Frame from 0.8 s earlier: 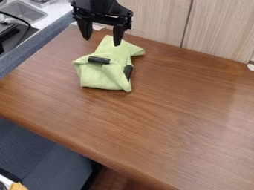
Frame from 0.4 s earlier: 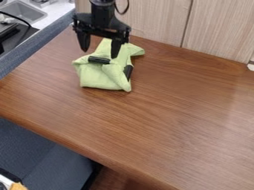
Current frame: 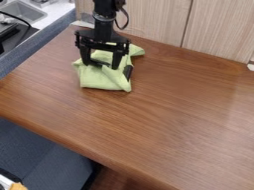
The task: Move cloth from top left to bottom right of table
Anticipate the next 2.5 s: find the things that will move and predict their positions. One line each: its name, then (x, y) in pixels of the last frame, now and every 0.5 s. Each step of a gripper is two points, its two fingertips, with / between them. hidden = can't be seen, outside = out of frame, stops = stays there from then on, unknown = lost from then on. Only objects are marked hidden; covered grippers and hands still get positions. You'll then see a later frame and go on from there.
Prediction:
green cloth with black tape strips: (109, 65) (116, 68) (123, 71) (151, 90) (162, 100) (164, 103)
black robot gripper: (87, 65)/(115, 69) (96, 72)/(124, 76) (105, 78)/(134, 83) (128, 97)/(157, 104) (136, 101)/(165, 111) (131, 74)/(164, 83)

